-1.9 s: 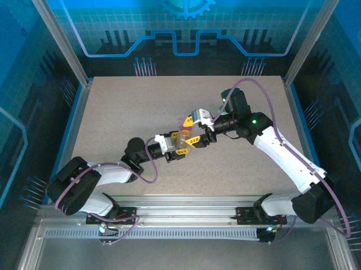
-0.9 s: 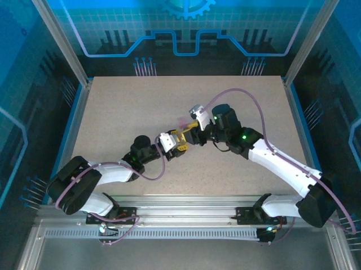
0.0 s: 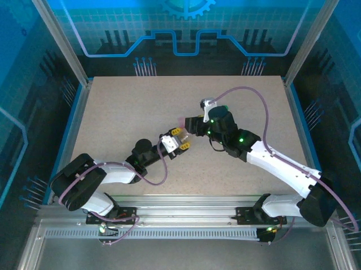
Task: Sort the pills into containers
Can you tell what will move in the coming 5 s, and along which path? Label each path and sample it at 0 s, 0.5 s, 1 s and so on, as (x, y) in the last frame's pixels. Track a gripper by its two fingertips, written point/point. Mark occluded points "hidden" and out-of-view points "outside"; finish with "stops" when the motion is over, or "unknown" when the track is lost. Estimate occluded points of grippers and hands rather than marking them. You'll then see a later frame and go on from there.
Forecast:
clear pill bottle with gold cap: (183, 136) (184, 137) (184, 139) (185, 140) (185, 141) (184, 141) (184, 135) (185, 126) (185, 124) (185, 127) (186, 129)
robot's left gripper: (183, 132)/(189, 142) (183, 130)/(189, 140) (182, 131)/(188, 141) (185, 137)/(189, 148) (186, 139)/(189, 150) (185, 138)/(189, 149) (186, 129)/(191, 140) (184, 121)/(190, 131) (183, 122)/(190, 131) (185, 124)/(192, 134) (187, 128)/(193, 138)
robot's right gripper: (188, 119)/(199, 117) (196, 112)/(207, 111) (199, 124)/(204, 113) (194, 138)/(191, 123) (190, 144)/(187, 134) (186, 142)/(187, 134) (188, 130)/(193, 125) (192, 130)/(203, 123) (196, 129)/(207, 119) (195, 135)/(199, 123) (192, 131)/(193, 115)

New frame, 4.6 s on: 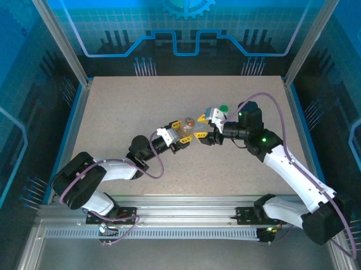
clear pill bottle with gold cap: (186, 127) (186, 129) (186, 132) (185, 133) (184, 133) (183, 134) (185, 137) (187, 144) (186, 146) (184, 145) (182, 143)
robot's left gripper: (186, 125)/(192, 135) (188, 128)/(193, 139) (188, 130)/(193, 140) (188, 131)/(193, 141) (185, 133)/(191, 142) (182, 131)/(188, 140) (185, 133)/(191, 143) (189, 141)/(192, 152) (189, 143)/(192, 154) (188, 143)/(191, 154) (184, 140)/(188, 150)
robot's right gripper: (195, 134)/(198, 121) (192, 131)/(192, 115) (191, 133)/(189, 120) (188, 132)/(188, 124) (186, 128)/(192, 124) (187, 124)/(196, 121) (187, 118)/(198, 111) (192, 146)/(192, 131) (191, 150)/(190, 138) (187, 145)/(187, 138) (183, 144)/(187, 134)

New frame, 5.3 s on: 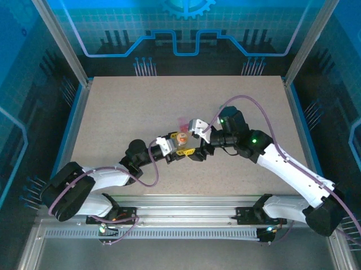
clear pill bottle with gold cap: (181, 141) (182, 141) (183, 141) (204, 111) (229, 87) (234, 91) stops
robot's left gripper: (184, 137)/(188, 148) (186, 138)/(190, 149) (186, 137)/(191, 150) (176, 124)/(189, 143) (156, 120)/(175, 132) (155, 123)/(173, 133) (155, 124)/(174, 134) (155, 126)/(173, 135) (144, 124)/(163, 126) (146, 124)/(158, 122) (158, 124)/(167, 120)
robot's right gripper: (185, 152)/(189, 133) (181, 149)/(182, 134) (183, 146)/(184, 136) (200, 115)/(205, 108) (227, 86)/(234, 84) (237, 87)/(244, 87) (234, 92)/(242, 92) (231, 91)/(243, 92) (237, 84)/(249, 86) (205, 110)/(216, 107) (192, 122)/(202, 118)

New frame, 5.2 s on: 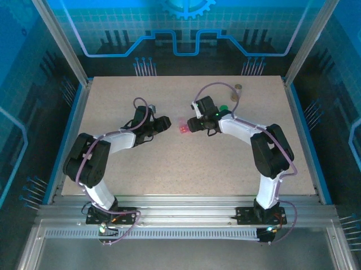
robot's left gripper: (160, 126)/(168, 123) (164, 121)/(171, 117) (169, 120)/(174, 116) (171, 123)/(176, 120) (175, 128)/(179, 124) (172, 122)/(178, 118) (172, 115)/(179, 110) (175, 121)/(180, 117) (173, 125)/(179, 122) (176, 128)/(181, 125) (176, 128)/(180, 126)

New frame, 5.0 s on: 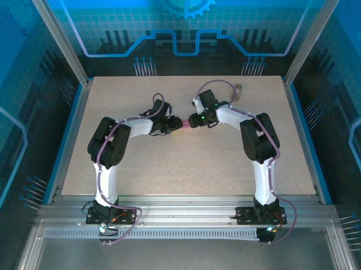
pink and clear pill organizer: (189, 124) (189, 124) (189, 122) (186, 122) (181, 125) (179, 134) (178, 137) (179, 136) stops
robot's left gripper: (176, 128)/(180, 126) (176, 126)/(180, 124) (176, 127)/(179, 125) (175, 115)/(179, 114) (163, 123)/(168, 121) (160, 123)/(166, 125) (166, 123)/(173, 130) (167, 132)/(173, 141) (172, 133)/(176, 143) (174, 132)/(177, 142) (175, 133)/(177, 139)
robot's right gripper: (192, 124)/(200, 122) (192, 124)/(200, 121) (192, 124)/(201, 121) (190, 121)/(198, 118) (182, 128)/(187, 124) (183, 134)/(189, 130) (184, 129)/(191, 127) (182, 128)/(188, 127) (183, 133)/(189, 132) stops

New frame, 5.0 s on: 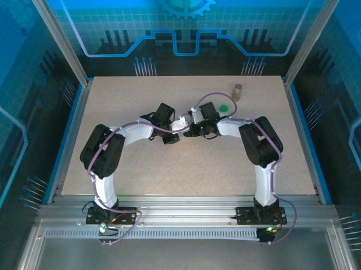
robot's left gripper: (175, 133)/(177, 139) (174, 133)/(177, 143) (173, 132)/(176, 140) (174, 132)/(176, 140) (174, 133)/(176, 138) (171, 130)/(174, 138) (169, 125)/(174, 140) (172, 126)/(177, 141) (171, 120)/(176, 135) (168, 114)/(174, 128) (168, 115)/(174, 129)

